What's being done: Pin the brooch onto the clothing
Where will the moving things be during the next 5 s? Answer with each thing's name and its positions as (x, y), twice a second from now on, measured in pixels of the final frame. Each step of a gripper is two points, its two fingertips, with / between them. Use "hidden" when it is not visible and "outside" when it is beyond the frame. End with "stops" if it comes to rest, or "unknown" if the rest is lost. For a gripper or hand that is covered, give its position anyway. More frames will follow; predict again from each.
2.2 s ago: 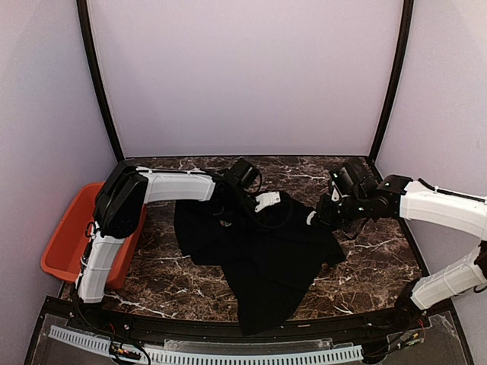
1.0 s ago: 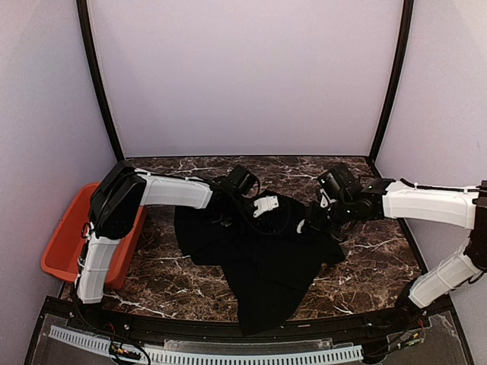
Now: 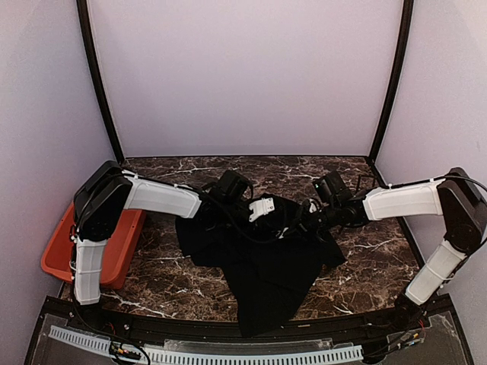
white round brooch: (283, 233) (280, 235) (279, 236) (279, 236) (276, 235) (274, 236) (271, 238) (269, 237) (268, 236) (265, 235) (264, 233)
robot's right gripper: (285, 235)/(285, 235) (284, 236)/(284, 236) (283, 237)/(283, 237) (282, 237)/(282, 237) (278, 237)/(278, 237) (277, 238)/(277, 238) (273, 240)/(273, 240) (271, 240)/(271, 240) (271, 239)/(271, 239) (269, 238)/(269, 238) (266, 234)/(266, 234)

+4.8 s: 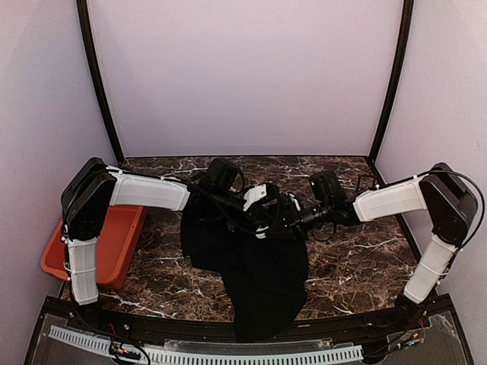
white round brooch: (263, 232) (267, 235) (272, 238) (271, 248) (267, 256) (266, 258) (267, 257) stops
black shirt: (250, 255) (250, 260) (250, 266) (250, 269) (250, 270) stops
robot's left gripper: (273, 223)/(273, 223) (273, 217)/(274, 221) (264, 200)/(268, 223) (255, 200)/(261, 223) (268, 222)/(267, 242) (269, 232)/(265, 246) (270, 243)/(267, 253) (269, 245)/(267, 252) (270, 246)/(267, 253) (270, 248)/(268, 254) (271, 250)/(269, 256)
robot's right gripper: (266, 234)/(266, 234) (271, 231)/(271, 231) (278, 235)/(278, 235) (281, 247)/(281, 247) (273, 261)/(273, 261) (274, 261)/(274, 261) (275, 258)/(275, 258) stops

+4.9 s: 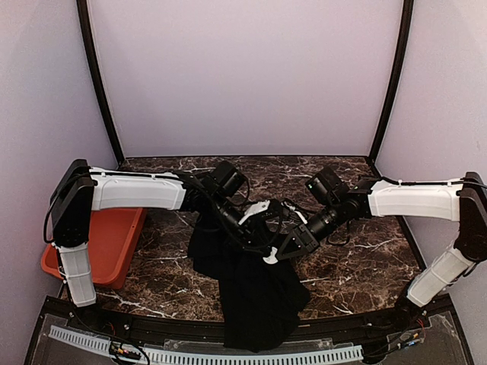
white round brooch: (271, 256) (272, 257) (273, 258) (274, 259) (275, 259) (276, 259) (278, 259) (279, 258) (280, 254) (280, 251) (278, 248)
robot's right gripper: (277, 257)/(277, 257) (279, 258)/(279, 258) (279, 259)/(279, 259) (280, 259)/(280, 259) (280, 259)/(280, 259) (281, 259)/(281, 259) (283, 259)/(283, 259) (284, 259)/(284, 259) (285, 254)/(285, 254) (285, 252)/(285, 252) (283, 248)/(283, 248)

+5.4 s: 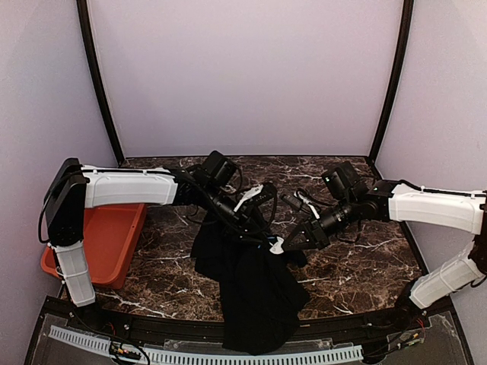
robot's left gripper: (271, 235)/(268, 244) (275, 238)/(272, 246) (276, 242)/(274, 249) (277, 244)/(275, 251) (278, 245)/(277, 251) (274, 240)/(273, 245) (276, 246)/(274, 252) (276, 245)/(274, 251) (277, 246)/(275, 253) stops

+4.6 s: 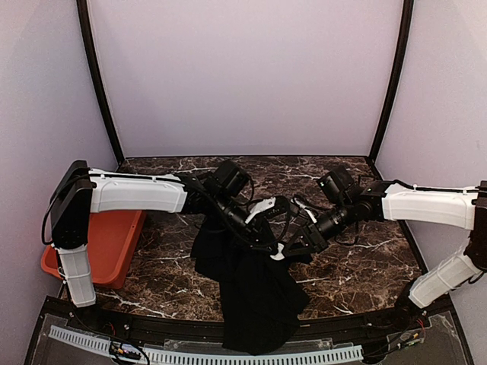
black shirt: (251, 276) (251, 276) (252, 275) (252, 275) (252, 275) (252, 275) (252, 275) (252, 275) (252, 275) (253, 275) (262, 263)
robot's left gripper: (278, 248)/(276, 253) (278, 250)/(278, 253) (278, 251)/(278, 254) (277, 251)/(277, 254) (277, 252)/(276, 256) (277, 249)/(276, 257) (261, 209)/(266, 233) (213, 180)/(234, 191) (199, 204)/(221, 212) (202, 206)/(222, 213) (207, 207)/(221, 212)
robot's right gripper: (283, 253)/(283, 253) (284, 255)/(284, 255) (285, 256)/(285, 256) (285, 255)/(285, 255) (284, 255)/(284, 255) (284, 255)/(284, 255) (284, 254)/(285, 253) (291, 230)/(301, 215) (275, 220)/(294, 214) (257, 242)/(266, 236) (280, 221)/(280, 221)

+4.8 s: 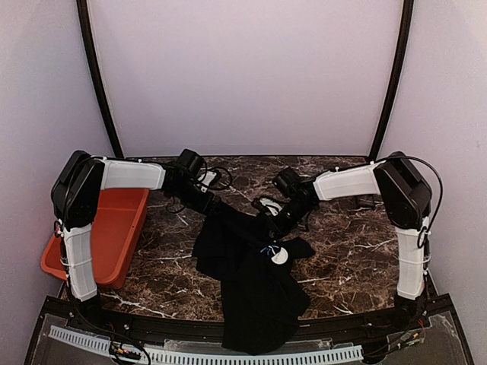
white round brooch: (279, 256) (288, 237) (283, 244) (280, 248) (280, 248) (280, 248) (275, 246) (260, 236) stops
black shirt: (253, 275) (275, 245) (274, 246) (273, 247) (273, 247) (273, 247) (269, 244) (255, 234) stops
robot's left gripper: (205, 207)/(221, 213) (210, 205)/(228, 210) (221, 185)/(241, 191) (238, 195)/(259, 204) (237, 200)/(255, 208) (246, 204)/(247, 205) (239, 197)/(240, 197) (215, 179)/(215, 179) (209, 189)/(214, 191) (207, 197)/(212, 199) (208, 196)/(208, 196)
robot's right gripper: (266, 240)/(266, 240) (285, 199)/(285, 199) (293, 207)/(296, 206) (305, 209)/(317, 204) (300, 219)/(312, 216) (312, 211)/(329, 209) (310, 229)/(324, 228) (309, 234)/(326, 233) (296, 226)/(313, 227) (294, 223)/(308, 224) (300, 224)/(301, 224)

